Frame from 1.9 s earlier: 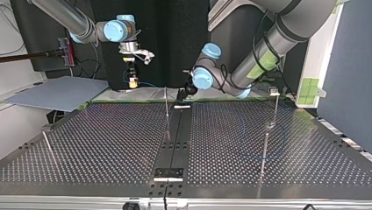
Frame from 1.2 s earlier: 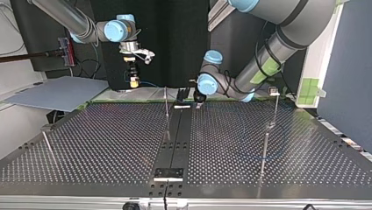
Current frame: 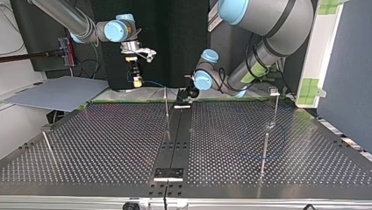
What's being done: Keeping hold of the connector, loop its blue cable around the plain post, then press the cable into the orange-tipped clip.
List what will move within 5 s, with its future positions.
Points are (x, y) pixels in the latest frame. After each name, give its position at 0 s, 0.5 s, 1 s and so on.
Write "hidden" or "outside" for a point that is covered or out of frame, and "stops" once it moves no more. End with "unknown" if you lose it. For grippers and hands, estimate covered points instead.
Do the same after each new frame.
robot's left gripper: (190, 98) (185, 93) (183, 91) (184, 86) (185, 89) (176, 87) (173, 84) (172, 87) (176, 88) (184, 85) (186, 85)
robot's right gripper: (139, 83) (140, 83) (143, 83) (146, 81) (148, 81) (148, 81) (148, 81) (148, 81) (148, 81) (141, 77) (141, 76)

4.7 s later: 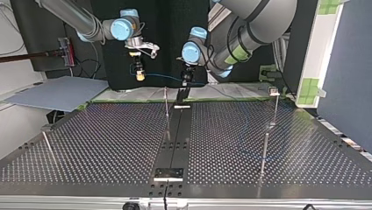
blue cable with connector: (239, 108) (239, 108) (239, 108) (238, 109) (237, 109) (236, 110) (234, 111) (233, 112) (230, 114) (227, 117) (227, 119)
robot's left gripper: (185, 85) (186, 87) (188, 89) (188, 89) (188, 92) (187, 92) (182, 93) (181, 98) (183, 99) (185, 109) (185, 108)
robot's right gripper: (142, 76) (141, 76) (138, 81) (134, 86) (133, 85) (131, 89) (129, 91) (127, 95) (122, 102) (123, 103) (123, 106)

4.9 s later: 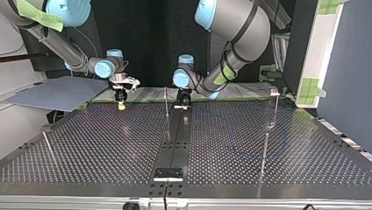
blue cable with connector: (226, 119) (228, 118) (231, 116) (232, 115) stops
robot's left gripper: (185, 108) (185, 106) (182, 101) (182, 97) (182, 91) (176, 84) (172, 83) (172, 83) (172, 83) (174, 82) (181, 85)

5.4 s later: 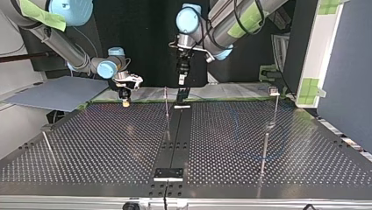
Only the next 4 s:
robot's left gripper: (182, 81) (188, 72) (197, 63) (205, 55) (213, 42) stops
robot's right gripper: (127, 102) (128, 102) (128, 102) (124, 105) (116, 114) stops

